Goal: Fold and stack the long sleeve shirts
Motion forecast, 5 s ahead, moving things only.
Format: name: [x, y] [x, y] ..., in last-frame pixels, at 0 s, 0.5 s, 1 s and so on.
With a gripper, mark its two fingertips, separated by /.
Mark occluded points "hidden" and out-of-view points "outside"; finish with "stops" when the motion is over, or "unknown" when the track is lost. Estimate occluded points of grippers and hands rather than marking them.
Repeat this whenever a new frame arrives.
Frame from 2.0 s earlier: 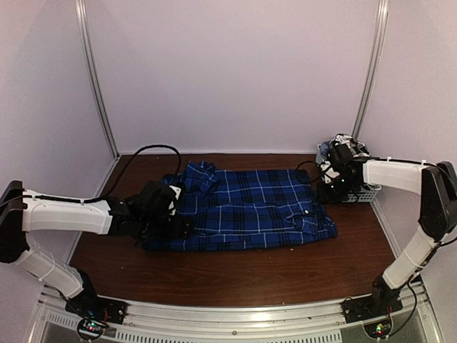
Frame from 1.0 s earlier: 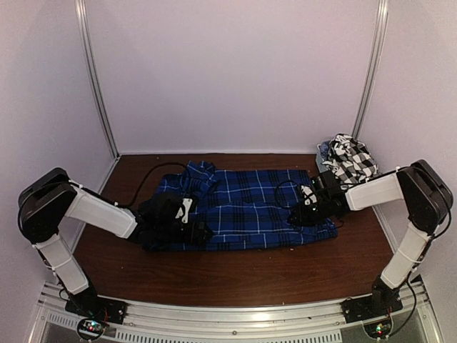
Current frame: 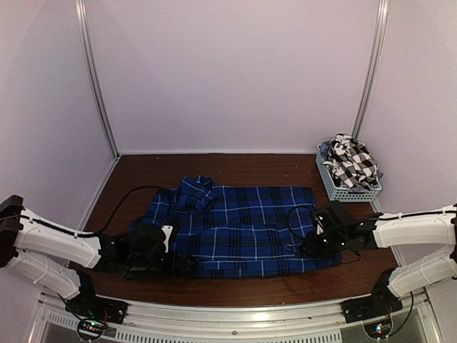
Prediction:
left gripper: [199, 264]/[199, 261] [178, 263]/[178, 257] [174, 259]/[174, 254] [172, 262]/[172, 258] [174, 255]/[174, 248] [183, 252]/[183, 244] [195, 250]/[195, 242] [206, 248]/[206, 241] [194, 254]/[194, 246] [181, 250]/[181, 243] [182, 226]/[182, 219]
right gripper: [301, 252]/[299, 248] [294, 243]/[292, 237] [292, 246]/[290, 241] [294, 251]/[293, 246] [292, 240]/[290, 233] [290, 239]/[287, 232] [287, 243]/[285, 236] [285, 247]/[283, 240] [287, 250]/[285, 243] [291, 251]/[289, 244] [290, 245]/[288, 237]

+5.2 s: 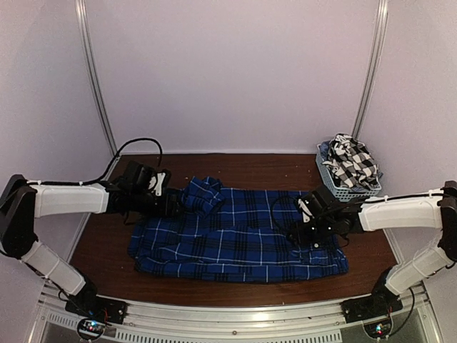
blue plaid long sleeve shirt: [239, 234] [239, 234] [239, 234] [239, 234] [239, 232] [239, 230] [239, 230] [236, 229] [233, 227] [232, 227] [228, 226]
left gripper: [186, 211]/[185, 203] [190, 208]/[190, 201] [195, 206]/[196, 198] [194, 206]/[194, 201] [208, 169]/[208, 165] [219, 149]/[219, 146] [223, 154]/[223, 152] [199, 155]/[199, 152] [167, 154]/[167, 150] [161, 160]/[161, 157] [149, 157]/[149, 153]
right gripper: [289, 241]/[286, 233] [288, 240]/[285, 233] [287, 240]/[284, 232] [287, 242]/[284, 234] [271, 212]/[268, 205] [257, 184]/[256, 179] [250, 171]/[249, 166] [271, 169]/[270, 164] [299, 174]/[297, 170] [303, 185]/[301, 181] [306, 191]/[305, 188]

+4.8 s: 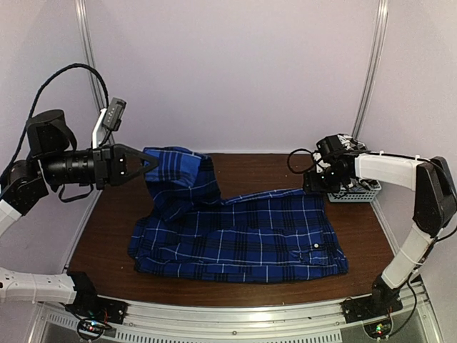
blue plaid long sleeve shirt: [231, 227] [225, 225] [225, 227] [226, 232] [227, 234] [232, 240] stops
left gripper: [158, 164]/[158, 160] [141, 152]/[141, 148] [142, 157]/[142, 153] [148, 166]/[148, 162] [153, 169]/[153, 165] [178, 187]/[178, 184] [196, 194]/[196, 191] [205, 191]/[205, 189] [210, 190]/[210, 187] [210, 191]/[210, 187] [205, 198]/[203, 186]
right gripper: [306, 191]/[304, 187] [308, 191]/[305, 188] [309, 195]/[306, 190] [305, 218]/[303, 214] [303, 229]/[300, 224] [300, 217]/[296, 212] [284, 206]/[278, 199] [255, 208]/[248, 199] [221, 222]/[216, 211] [219, 211]/[214, 202] [227, 205]/[224, 201]

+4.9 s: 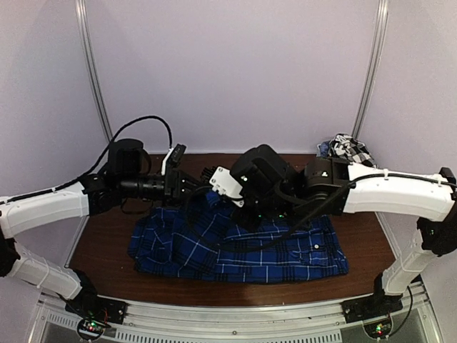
blue plaid long sleeve shirt: [235, 243] [234, 237] [234, 232] [234, 230] [235, 229] [234, 229] [234, 229] [237, 233] [238, 241] stops
left gripper: [208, 194]/[205, 182] [187, 222]/[185, 212] [175, 238]/[174, 230] [173, 244]/[173, 237] [175, 249]/[175, 243] [166, 245]/[166, 241] [162, 242]/[162, 238] [165, 250]/[165, 245] [166, 251]/[167, 246] [168, 251]/[172, 243] [166, 254]/[174, 240]
right gripper: [226, 208]/[223, 204] [239, 182]/[237, 178] [242, 165]/[240, 161] [246, 155]/[244, 152] [250, 153]/[249, 149] [250, 154]/[248, 150] [252, 154]/[250, 150] [262, 163]/[260, 160] [261, 187]/[260, 183] [252, 189]/[251, 185] [248, 184]/[247, 180]

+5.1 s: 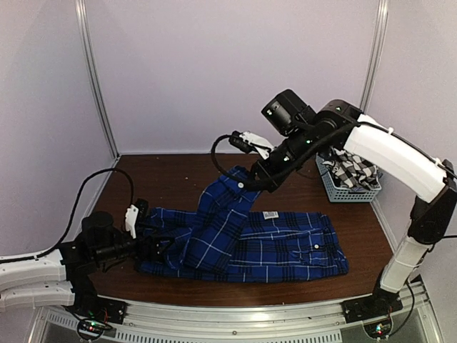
left gripper: [166, 255]/[174, 239] [169, 257]/[178, 241] [178, 257]/[184, 248] [173, 252]/[179, 241] [167, 242]/[172, 230] [176, 242]/[176, 226] [177, 242]/[178, 224] stops
right gripper: [248, 182]/[247, 179] [255, 184]/[254, 181] [265, 187]/[263, 183] [277, 189]/[276, 186] [290, 195]/[288, 193] [303, 205]/[300, 201] [302, 202]/[298, 198] [306, 206]/[300, 202] [304, 209]/[298, 204] [303, 206]/[301, 203] [309, 199]/[308, 196]

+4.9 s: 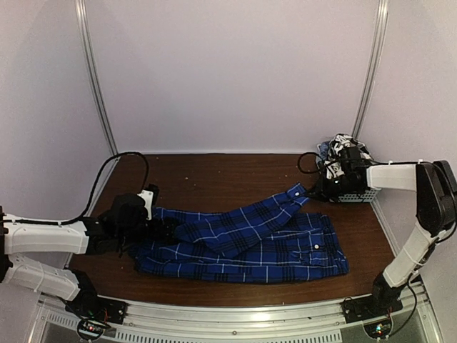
blue plaid long sleeve shirt: [241, 242] [239, 245] [239, 247] [239, 247] [239, 247] [239, 247] [239, 247] [239, 247] [246, 243] [256, 234] [257, 230]
left gripper: [177, 242]/[179, 223] [176, 242]/[178, 224] [180, 240]/[181, 223] [183, 238]/[184, 222] [199, 237]/[205, 225] [202, 246]/[206, 236] [191, 239]/[195, 227] [176, 247]/[180, 238] [175, 236]/[178, 230] [196, 201]/[197, 196] [201, 182]/[202, 177]
right gripper: [306, 196]/[304, 193] [323, 211]/[322, 209] [324, 226]/[323, 223] [323, 230]/[320, 225] [315, 220]/[311, 214] [305, 233]/[301, 228] [307, 229]/[303, 223] [306, 220]/[302, 214] [304, 221]/[301, 216] [302, 218]/[299, 213] [301, 213]/[299, 208]

